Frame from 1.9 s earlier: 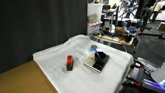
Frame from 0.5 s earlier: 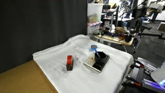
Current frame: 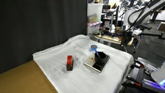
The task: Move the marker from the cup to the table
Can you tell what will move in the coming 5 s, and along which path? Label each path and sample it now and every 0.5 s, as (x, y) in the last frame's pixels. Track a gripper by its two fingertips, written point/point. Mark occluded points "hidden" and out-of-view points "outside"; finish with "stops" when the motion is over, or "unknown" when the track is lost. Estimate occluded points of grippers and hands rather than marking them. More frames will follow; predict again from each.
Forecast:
gripper: (126, 46)/(123, 48) (123, 47)/(120, 49) (123, 47)/(120, 49) (119, 46)/(116, 49) (112, 47)/(109, 49) (112, 47)/(109, 49) (111, 46)/(108, 48) (107, 44)/(104, 46) (103, 42)/(101, 44) (101, 42)/(99, 44) (101, 44)/(99, 45)

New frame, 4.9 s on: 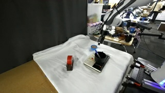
gripper: (101, 43)/(99, 45) (103, 44)/(101, 45) (103, 44)/(101, 46) (102, 45)/(100, 47) (99, 45)/(98, 47) (98, 46)/(97, 49) (98, 47)/(98, 50) (99, 47)/(98, 50) (99, 48)/(99, 50) stops

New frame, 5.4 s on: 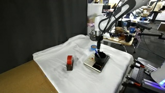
gripper: (99, 48)/(99, 52) (99, 48)/(99, 52) (99, 49)/(99, 52) (100, 50)/(100, 53) (100, 50)/(100, 54) (100, 50)/(100, 54) (101, 51)/(101, 54) (101, 51)/(101, 55) (101, 51)/(101, 55) (101, 53)/(101, 56) (99, 53)/(99, 57)

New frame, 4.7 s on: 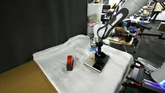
marker with blue cap: (99, 55) (99, 55) (99, 55) (99, 55) (99, 55) (99, 56) (99, 56) (99, 56) (99, 53) (98, 52) (97, 52)
gripper: (100, 53)/(100, 57) (99, 53)/(99, 57) (99, 53)/(99, 57) (99, 53)/(99, 57) (99, 54)/(99, 57) (99, 56)/(99, 57) (99, 56)/(99, 57) (100, 56)/(100, 57) (100, 54)/(100, 54) (99, 52)/(99, 53) (97, 52)/(97, 53)

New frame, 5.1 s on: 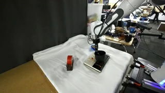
marker with blue cap: (96, 52) (96, 51) (96, 51) (95, 50) (94, 49) (93, 47) (92, 46) (94, 47) (95, 48) (97, 48) (99, 49)
black mug: (100, 56) (100, 55) (100, 55) (98, 55) (97, 54) (97, 53) (96, 53) (96, 54) (97, 54) (97, 54) (98, 54)
gripper: (97, 52)/(97, 53) (97, 52)/(97, 52) (96, 51)/(96, 52) (95, 50)/(95, 51) (94, 49)/(94, 49) (93, 46)/(93, 47) (92, 46)/(92, 46) (92, 46)/(92, 47) (94, 48)/(94, 49) (99, 48)/(99, 49) (100, 49)/(100, 50)

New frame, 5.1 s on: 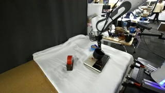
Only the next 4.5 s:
marker with blue cap: (100, 49) (98, 48) (96, 48) (95, 47) (94, 46) (93, 45) (92, 43) (91, 43) (90, 46) (91, 49)
black mug: (99, 54) (100, 55) (100, 55) (101, 55) (101, 54) (101, 54) (103, 55) stops
gripper: (100, 49)/(100, 50) (100, 48)/(100, 49) (97, 47)/(97, 48) (95, 46)/(95, 47) (94, 46)/(94, 47) (94, 45)/(94, 46) (93, 43)/(93, 44) (91, 43)/(91, 44) (91, 44)/(90, 45) (91, 50)/(91, 50)

